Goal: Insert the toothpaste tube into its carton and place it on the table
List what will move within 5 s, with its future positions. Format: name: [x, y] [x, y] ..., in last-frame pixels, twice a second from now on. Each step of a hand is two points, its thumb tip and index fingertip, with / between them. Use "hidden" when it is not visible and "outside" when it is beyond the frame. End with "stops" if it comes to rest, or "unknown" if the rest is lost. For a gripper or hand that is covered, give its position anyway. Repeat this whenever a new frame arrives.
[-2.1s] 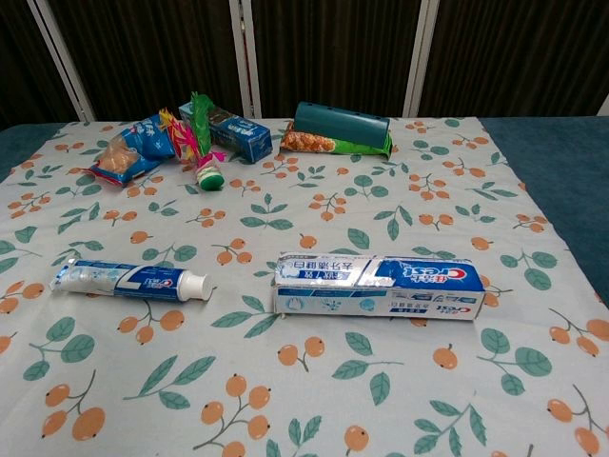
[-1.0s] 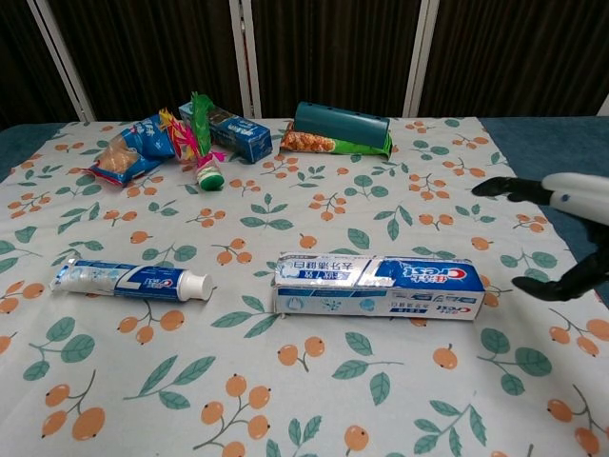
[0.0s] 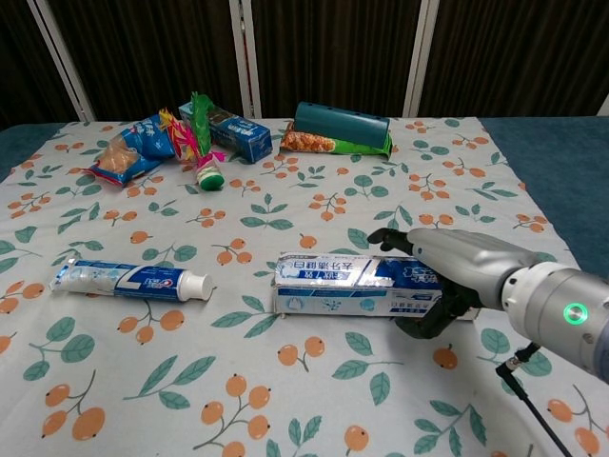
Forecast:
Crest toothpaste carton: [379, 287] [383, 306] [436, 269] [499, 228] [517, 208] [524, 201] [527, 197] [530, 192] [521, 188] [517, 182] [514, 176]
blue and white toothpaste tube: [132, 281] [132, 281] [132, 281] [132, 281] [132, 281] [132, 281] [134, 277] [145, 231] [166, 109] [234, 70] [303, 78]
left robot hand: outside outside outside outside [71, 292]/[110, 243] [88, 299]/[120, 256] [95, 297]/[122, 257] [113, 242]/[122, 215] [130, 118]/[141, 89] [194, 78]/[206, 43] [257, 81]/[274, 45]
right robot hand: [398, 322]/[369, 240] [387, 320]/[375, 264] [439, 283]/[428, 219] [503, 247]/[493, 176] [519, 228]/[510, 158] [525, 222]/[517, 153] [527, 219]/[520, 150] [531, 214]/[523, 145] [526, 216]/[519, 141] [525, 213]/[519, 134] [524, 208]/[521, 128]

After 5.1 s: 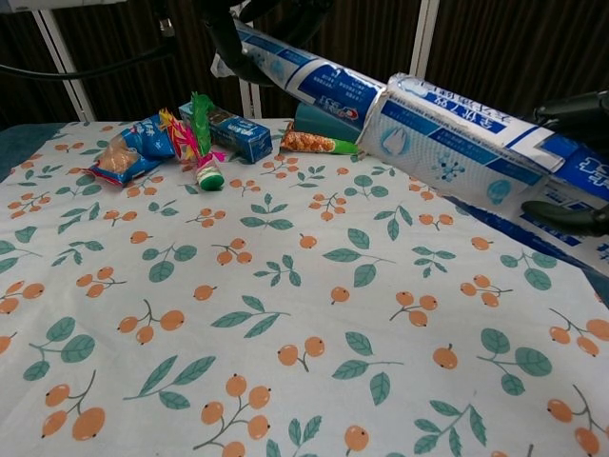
Crest toothpaste carton: [514, 175] [517, 136] [520, 84] [552, 47] [594, 24] hidden hidden hidden hidden [509, 308] [479, 341]
right robot hand: [524, 207]/[521, 127] [522, 168]/[531, 93] [506, 102]/[534, 45] outside outside outside outside outside outside [502, 318]/[491, 252] [473, 345]/[435, 256]

